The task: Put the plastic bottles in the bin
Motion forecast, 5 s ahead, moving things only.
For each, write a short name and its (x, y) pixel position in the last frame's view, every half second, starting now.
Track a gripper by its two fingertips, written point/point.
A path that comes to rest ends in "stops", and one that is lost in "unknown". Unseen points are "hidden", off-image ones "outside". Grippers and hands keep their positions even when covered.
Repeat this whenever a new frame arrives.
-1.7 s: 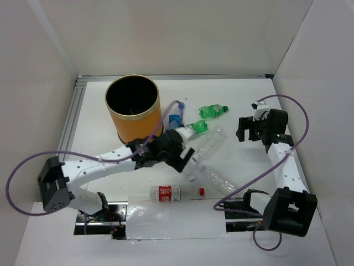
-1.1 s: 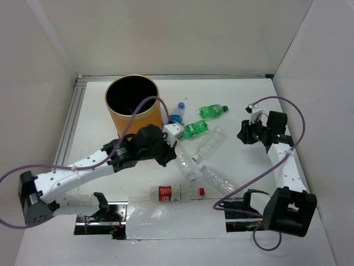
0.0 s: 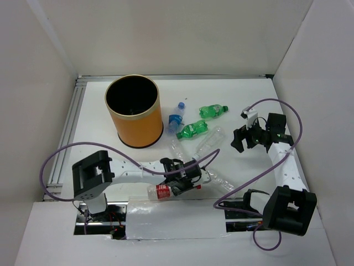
red-label bottle with red cap: (173, 191) (152, 111) (141, 98) (132, 101) (130, 101) (133, 100) (133, 101) hidden (131, 110) stops
clear plastic bottle: (183, 160) (183, 160) (182, 160) (181, 161) (182, 161) (181, 161) (180, 163) (154, 122) (135, 95) (138, 100) hidden
clear plastic bottle: (209, 144) (209, 144) (208, 144) (206, 144) (205, 144) (207, 145) (209, 146) (210, 147) (209, 147) (212, 148) (214, 118)
clear plastic bottle: (218, 180) (218, 180) (217, 183) (216, 188) stops
robot's left gripper: (179, 188)/(180, 192) (169, 102)/(179, 109) (114, 74)/(127, 72) (138, 85)/(160, 87) (159, 140)/(178, 142) (180, 149)/(198, 150) (179, 159)/(188, 160) (167, 104)/(180, 104) (125, 82)/(136, 79) (117, 82)/(136, 76) (160, 113)/(176, 123)
robot's right gripper: (232, 144)/(244, 135) (227, 148)/(234, 139) (213, 160)/(219, 148) (210, 176)/(213, 161) (207, 158)/(213, 141) (214, 149)/(219, 130) (215, 149)/(215, 130) (209, 130)/(217, 120) (213, 136)/(227, 137) (209, 142)/(222, 145) (211, 135)/(217, 135)

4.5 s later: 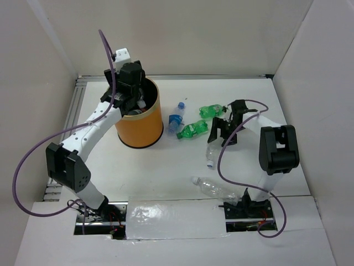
clear plastic bottle: (212, 149) (214, 117) (172, 80) (134, 92) (127, 106) (128, 108) hidden hidden hidden hidden (128, 108)
clear plastic bottle: (216, 189) (216, 189) (216, 189) (216, 190) (216, 192) (212, 188) (182, 131) (149, 85) hidden hidden (147, 101)
green plastic bottle: (213, 111) (213, 111) (213, 111) (213, 111) (213, 111) (213, 111) (213, 111) (213, 111) (213, 111) (204, 104) (197, 99)
robot's left gripper: (117, 82)/(136, 76) (160, 113)/(176, 124) (175, 170)/(182, 187) (179, 177)/(186, 197) (204, 177)/(206, 198) (219, 185)/(218, 197) (192, 133)/(198, 143) (129, 76)/(141, 78) (130, 86)/(151, 90) (156, 142)/(172, 155) (157, 145)/(173, 157)
robot's right gripper: (209, 142)/(222, 145) (211, 134)/(217, 135) (173, 66)/(174, 58) (124, 94)/(123, 81) (201, 66)/(209, 58) (236, 113)/(244, 103) (245, 119)/(254, 111) (231, 121)/(239, 110) (227, 109)/(228, 91) (208, 116)/(202, 101) (205, 118)/(201, 104)

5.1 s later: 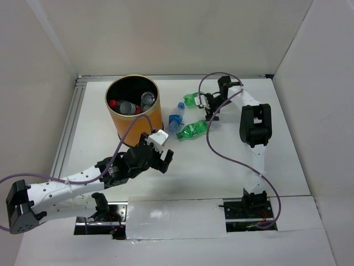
green plastic bottle: (197, 100) (197, 99) (197, 101) (200, 101) (157, 71) (131, 74) (136, 97) (135, 97) (134, 96) (133, 96) hidden
blue-label bottle with blue cap: (176, 119) (176, 119) (176, 119) (176, 119) (176, 119) (176, 119) (176, 119) (176, 119) (176, 119) (177, 116) (175, 71)
robot's left gripper: (156, 146)/(172, 158) (156, 148)/(172, 160) (158, 151)/(174, 163) (155, 153)/(171, 164) (148, 155)/(164, 162) (146, 162)/(162, 168) (152, 152)/(169, 160) (177, 114)/(195, 119) (167, 115)/(183, 120) (168, 126)/(176, 129) (183, 94)/(189, 96)
robot's right gripper: (205, 121)/(201, 107) (210, 109)/(207, 92) (195, 110)/(192, 94) (192, 108)/(190, 98) (159, 62)/(160, 44) (118, 87)/(118, 70) (162, 59)/(162, 59) (214, 116)/(225, 108) (222, 126)/(232, 118) (219, 128)/(228, 119) (210, 143)/(209, 123)

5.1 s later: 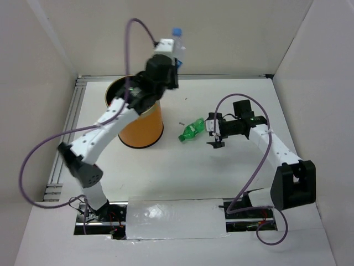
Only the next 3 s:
blue-label bottle with blue cap: (175, 57) (134, 78) (137, 95) (137, 95) (137, 98) stops
green plastic bottle: (192, 130) (192, 130) (195, 132) (195, 129) (142, 83) (121, 97) (121, 100)
robot's left gripper: (169, 75)/(176, 75) (132, 98)/(138, 98) (124, 100)/(143, 99) (112, 125)/(132, 124) (110, 148)/(128, 145) (112, 149)/(129, 145) (115, 149)/(132, 146)
robot's right gripper: (206, 142)/(204, 123) (197, 133)/(193, 115) (193, 140)/(186, 124) (193, 137)/(189, 126) (138, 86)/(136, 67) (115, 107)/(115, 94) (119, 95)/(123, 79)

